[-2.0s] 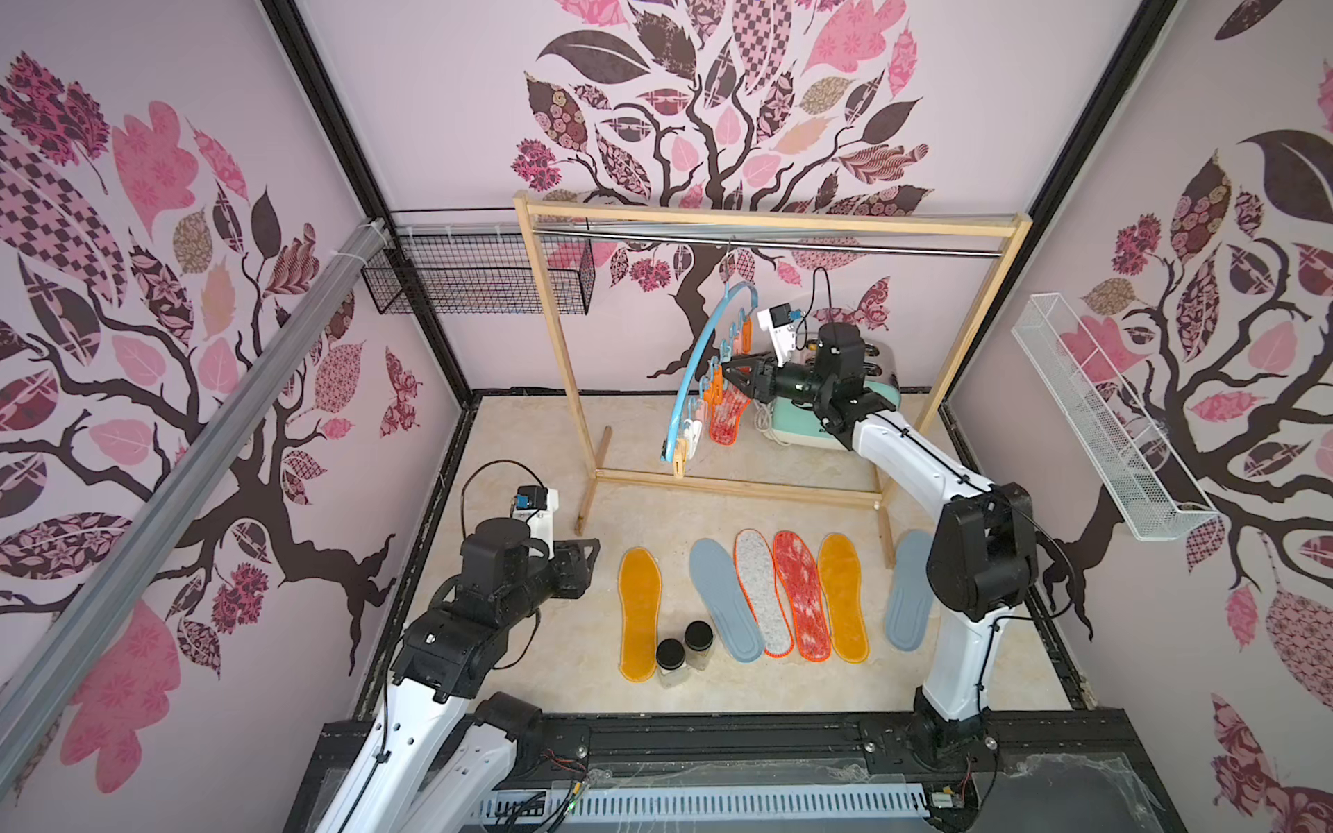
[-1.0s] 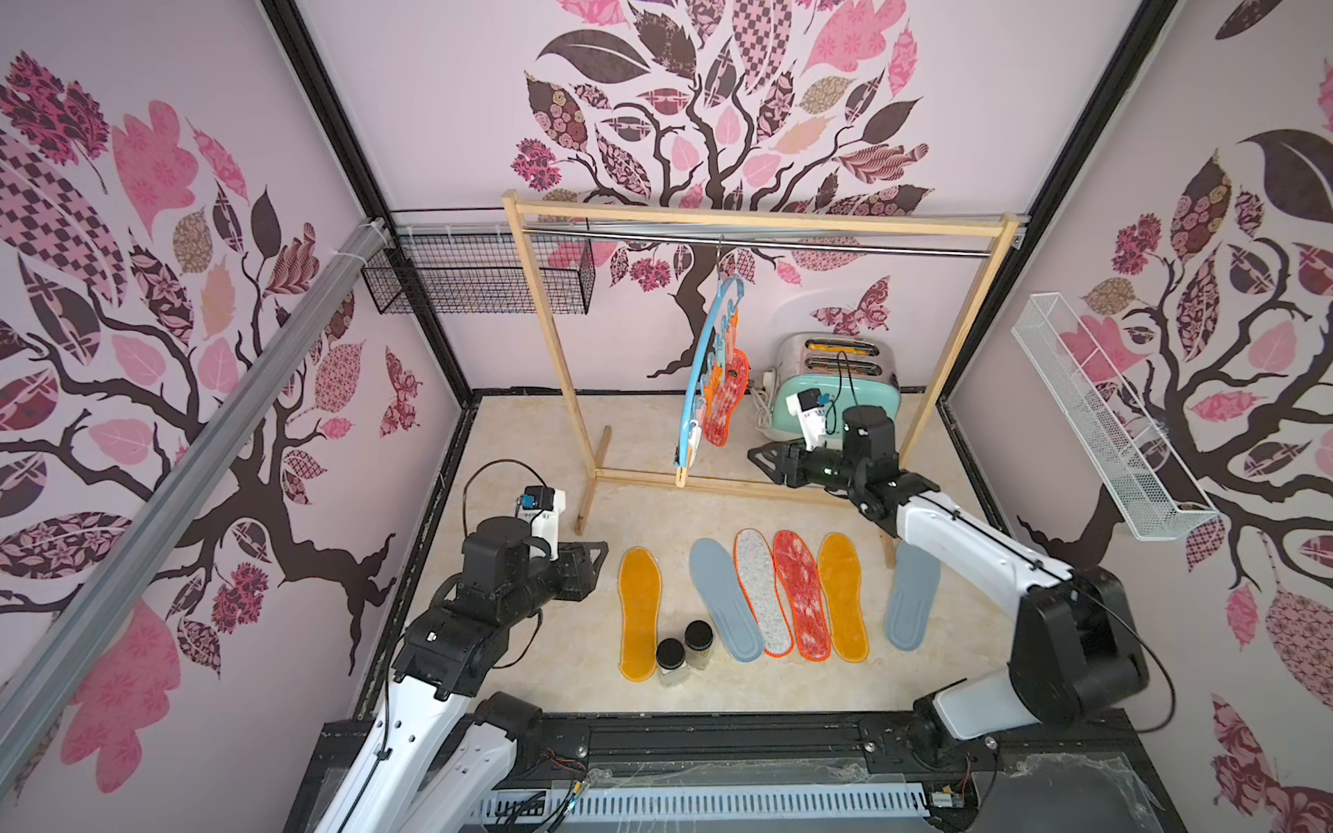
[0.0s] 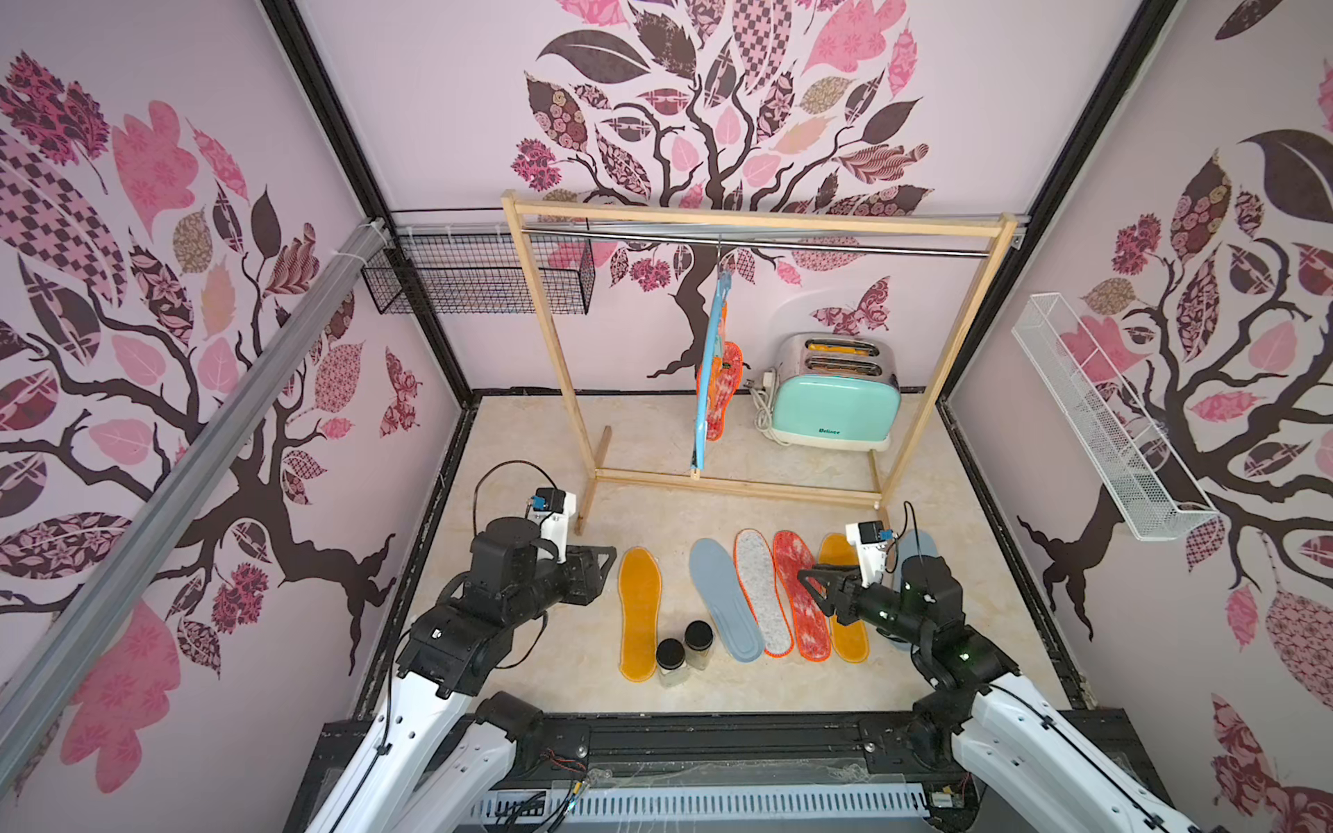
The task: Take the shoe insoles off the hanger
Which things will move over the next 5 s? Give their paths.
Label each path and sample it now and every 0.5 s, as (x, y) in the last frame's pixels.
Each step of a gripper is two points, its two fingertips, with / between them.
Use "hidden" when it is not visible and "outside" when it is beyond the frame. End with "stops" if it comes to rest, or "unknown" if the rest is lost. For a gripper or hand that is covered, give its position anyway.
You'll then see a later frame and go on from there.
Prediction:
red patterned insole: (723, 389) (714, 389) (709, 393) (703, 390) (697, 384) (696, 392) (693, 390) (689, 396) (690, 403) stops
robot's left gripper: (593, 552)/(617, 554) (594, 553)/(618, 556) (596, 556)/(621, 560) (601, 535)/(626, 535) (659, 461)/(682, 462) (670, 425)/(691, 429) (675, 386)/(693, 397) (695, 383)/(701, 390) (702, 392)/(703, 393) stops
robot's right gripper: (798, 574)/(812, 570) (799, 576)/(813, 572) (804, 575)/(818, 570) (804, 575)/(818, 571) (804, 575)/(818, 571) (806, 572)/(820, 569) (805, 578)/(819, 577) (804, 579)/(819, 578) (804, 576)/(818, 575) (774, 468)/(791, 468) (763, 374)/(775, 373)

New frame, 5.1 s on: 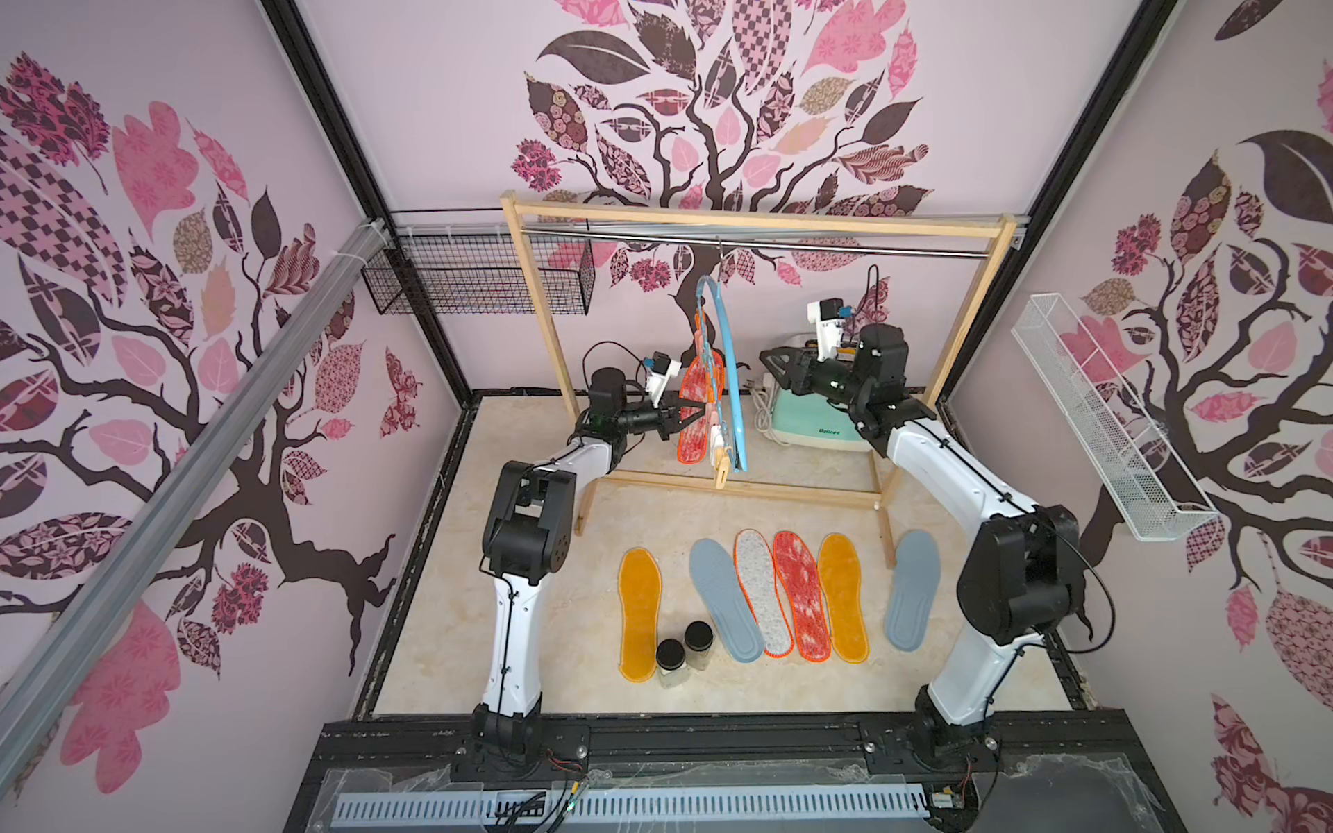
red patterned insole: (696, 410) (697, 410) (701, 410) (716, 414) (721, 415) (721, 416) (719, 420) (707, 438) (680, 453) (658, 469) (642, 484)
blue curved clip hanger: (723, 369) (724, 367) (721, 363) (709, 362) (694, 363) (698, 365) (705, 366) (704, 362) (719, 363) (745, 365) (758, 366)
wooden clothes rack: (750, 354) (750, 354) (750, 354) (750, 354) (750, 354) (750, 354) (750, 354) (752, 354) (762, 352) (771, 352) (777, 352)
robot's left gripper: (706, 403)/(706, 404) (709, 404)/(709, 404) (713, 399)/(713, 400) (722, 410)/(722, 411) (726, 413)/(726, 414) (727, 414)/(727, 415) (726, 414)/(727, 415) (715, 434)/(715, 435) (684, 449)/(684, 450) (666, 459)/(667, 459) (650, 479)/(652, 479)
robot's right gripper: (758, 354)/(770, 353) (734, 353)/(741, 349) (729, 352)/(736, 347) (731, 353)/(738, 347) (729, 342)/(735, 337) stops

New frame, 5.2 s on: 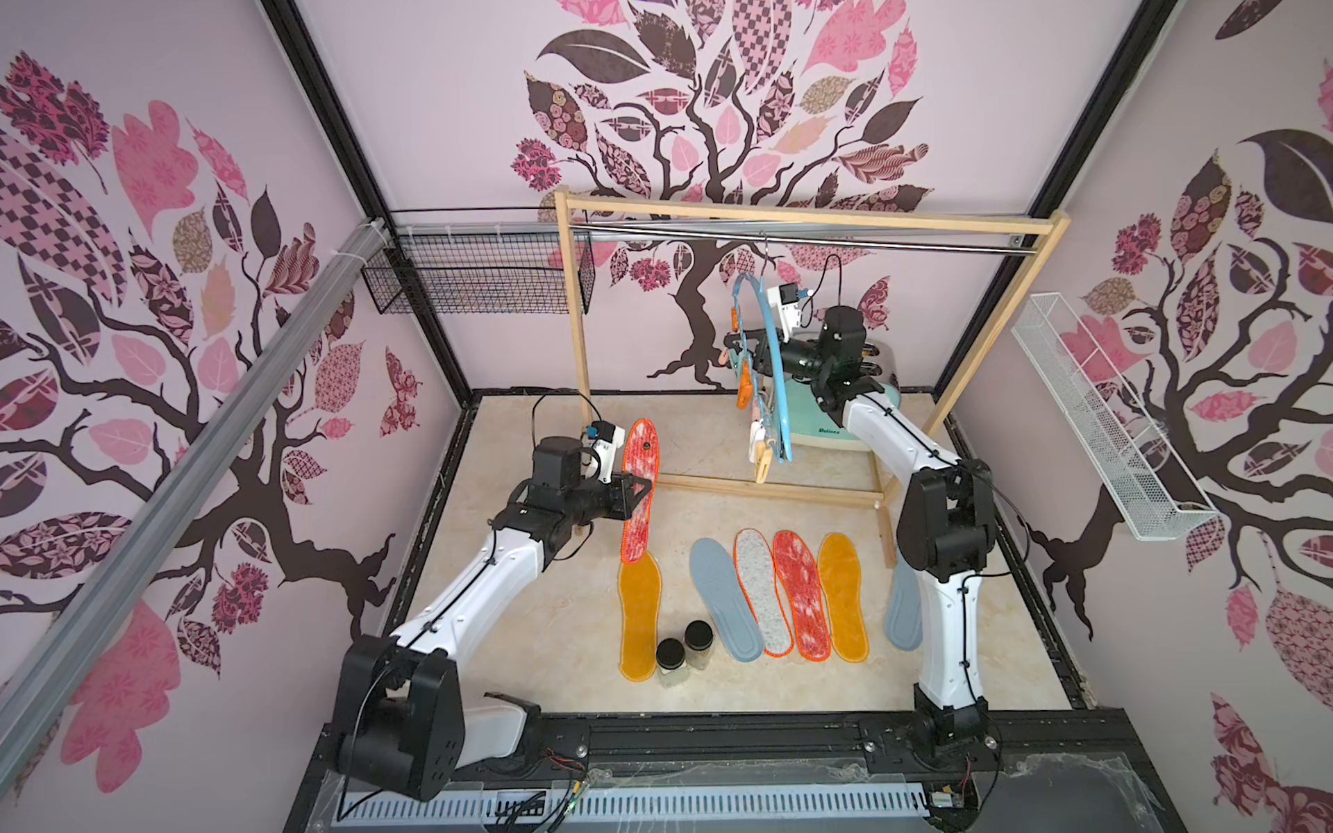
red patterned insole: (637, 489) (602, 544) (598, 600) stops
robot's left gripper: (649, 485)/(651, 485) (610, 533)/(612, 533) (602, 589)/(605, 589) (603, 598)/(605, 597) (591, 597)/(610, 592) (572, 580)/(597, 572) (564, 537)/(591, 535) (566, 546)/(595, 546) stops
robot's right gripper: (726, 339)/(728, 337) (726, 339)/(728, 338) (726, 340)/(728, 338) (726, 341)/(729, 339) (726, 341)/(729, 339) (726, 341)/(729, 339) (726, 341)/(729, 340) (725, 346)/(731, 343) (726, 358)/(735, 356) (733, 397)/(744, 398) (755, 428)/(767, 429)

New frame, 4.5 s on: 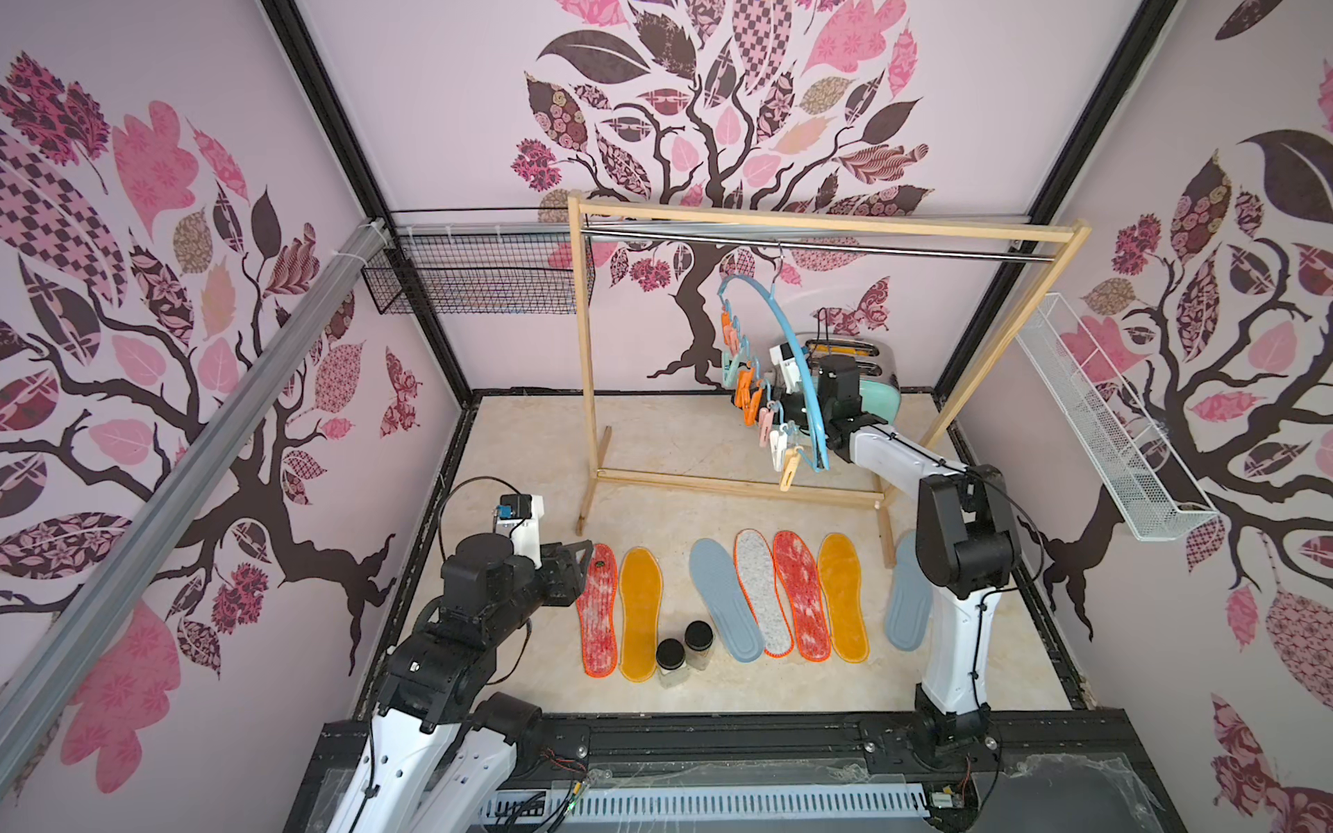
robot's left gripper: (564, 546)/(593, 546) (564, 547)/(593, 549) (563, 547)/(592, 549) (562, 548)/(592, 549) (562, 549)/(592, 551) (560, 549)/(592, 550) (549, 548)/(601, 549) (536, 540)/(591, 534) (523, 519)/(576, 515) (514, 505)/(563, 501) (512, 496)/(561, 490)
robot's right gripper: (733, 397)/(743, 398) (755, 428)/(767, 428) (776, 474)/(790, 473) (795, 538)/(811, 533) (808, 560)/(825, 556) (811, 557)/(829, 553) (811, 556)/(834, 551) (820, 545)/(860, 544) (862, 505)/(916, 517) (859, 500)/(912, 508) (867, 483)/(918, 493)

